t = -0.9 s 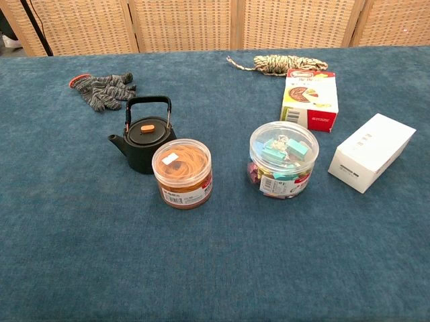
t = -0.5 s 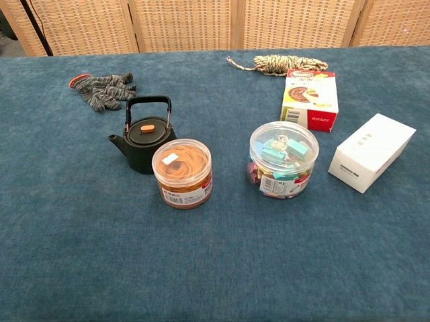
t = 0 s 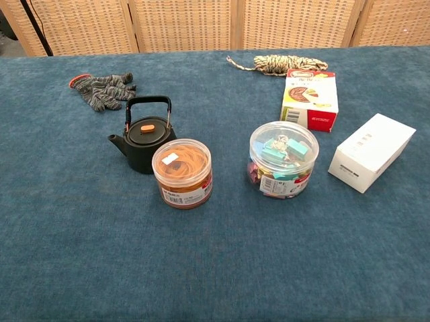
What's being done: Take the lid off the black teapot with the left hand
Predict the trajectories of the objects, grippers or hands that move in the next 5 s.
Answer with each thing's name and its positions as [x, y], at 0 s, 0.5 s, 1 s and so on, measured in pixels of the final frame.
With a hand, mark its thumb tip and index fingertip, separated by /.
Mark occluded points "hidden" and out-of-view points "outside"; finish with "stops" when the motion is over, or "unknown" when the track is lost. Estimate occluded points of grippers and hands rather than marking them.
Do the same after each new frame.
black teapot lid with orange knob: [148, 131] [148, 131] [148, 131] [148, 131] [148, 131] [148, 131] [147, 132] [144, 122] [114, 107] [91, 126] [91, 145]
left robot hand: outside [101, 106]/[123, 76] [126, 120]/[142, 95] [136, 131]/[149, 110] [138, 137]/[148, 118] [142, 140]/[149, 123] [142, 141]/[148, 124] [137, 130]/[143, 112] [106, 112]/[113, 96] [82, 131]/[89, 116] outside

